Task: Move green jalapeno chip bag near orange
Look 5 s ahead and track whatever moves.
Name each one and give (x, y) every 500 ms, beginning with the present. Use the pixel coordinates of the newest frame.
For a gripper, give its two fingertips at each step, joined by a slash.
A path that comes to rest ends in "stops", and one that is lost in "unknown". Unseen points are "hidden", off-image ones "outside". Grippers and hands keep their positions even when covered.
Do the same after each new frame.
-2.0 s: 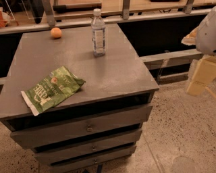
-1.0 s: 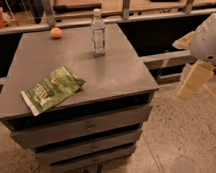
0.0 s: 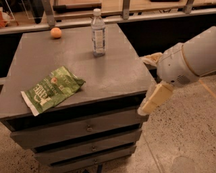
green jalapeno chip bag: (52, 90) (52, 90) (52, 90) (52, 90) (52, 90) (52, 90) (52, 90) (48, 91) (44, 93) (41, 92) (37, 88)
robot gripper: (141, 59)/(140, 113) (133, 59)/(129, 112) (128, 61)/(124, 114) (111, 64)/(104, 115) (95, 66)/(85, 117) (88, 65)/(73, 111) (82, 65)/(64, 107) (75, 70)/(62, 98) (67, 74)/(60, 90) (60, 76)/(57, 82) (56, 72)/(52, 77)

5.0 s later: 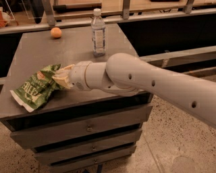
green jalapeno chip bag: (37, 88) (38, 79) (40, 71) (39, 71) (41, 66) (44, 61) (47, 54) (48, 52) (48, 49) (47, 47) (47, 47)
robot gripper: (56, 72)/(52, 77) (55, 66)/(52, 70) (55, 59)/(52, 64) (54, 59)/(51, 63) (55, 55)/(52, 59) (56, 50)/(53, 54) (58, 44)/(54, 48) (58, 44)/(55, 47) stops

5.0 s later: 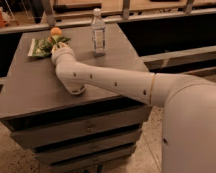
robot gripper: (59, 43)/(54, 46) (58, 42)/(54, 45) (59, 42)/(55, 44) (60, 43)/(56, 45) (60, 43)/(55, 45) (68, 40)/(46, 49) (76, 36)/(37, 52) (78, 38)/(37, 54) (78, 39)/(37, 58) (79, 41)/(36, 64) (81, 43)/(36, 69)

